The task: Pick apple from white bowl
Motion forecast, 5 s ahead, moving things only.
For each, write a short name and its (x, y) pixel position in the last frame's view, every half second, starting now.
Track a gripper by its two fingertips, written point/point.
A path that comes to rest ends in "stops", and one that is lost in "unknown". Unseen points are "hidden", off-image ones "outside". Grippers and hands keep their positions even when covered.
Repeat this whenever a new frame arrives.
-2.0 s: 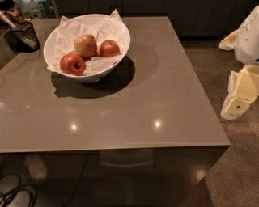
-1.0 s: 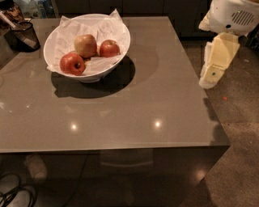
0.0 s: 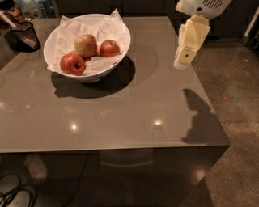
robot gripper: (180, 67)/(177, 8) (153, 56)/(151, 2) (141, 51)/(142, 0) (140, 51)/(141, 2) (135, 47)/(136, 6) (131, 44)/(131, 6) (125, 42)/(125, 4) (118, 41)/(117, 8) (116, 42)/(114, 12) (114, 44)/(112, 15) (114, 47)/(111, 15)

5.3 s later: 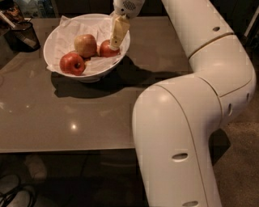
robot gripper: (114, 49)/(111, 16) (113, 50)/(111, 17) (113, 52)/(111, 17) (112, 54)/(111, 19) (111, 56)/(111, 22) (109, 57)/(111, 25) (109, 58)/(111, 29) (109, 59)/(112, 36) (108, 59)/(112, 40) (108, 59)/(111, 42) (108, 59)/(111, 42)

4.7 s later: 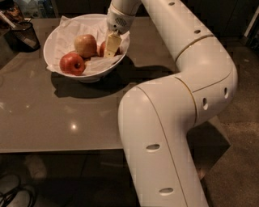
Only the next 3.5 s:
red apple: (110, 49) (110, 49) (109, 49) (108, 48) (107, 44) (106, 38) (102, 30) (100, 26)
robot gripper: (108, 59)/(111, 42) (108, 59)/(111, 42) (107, 58)/(111, 42) (105, 55)/(110, 40) (104, 51)/(109, 36) (102, 45)/(107, 31) (99, 37)/(104, 23) (96, 34)/(101, 19)

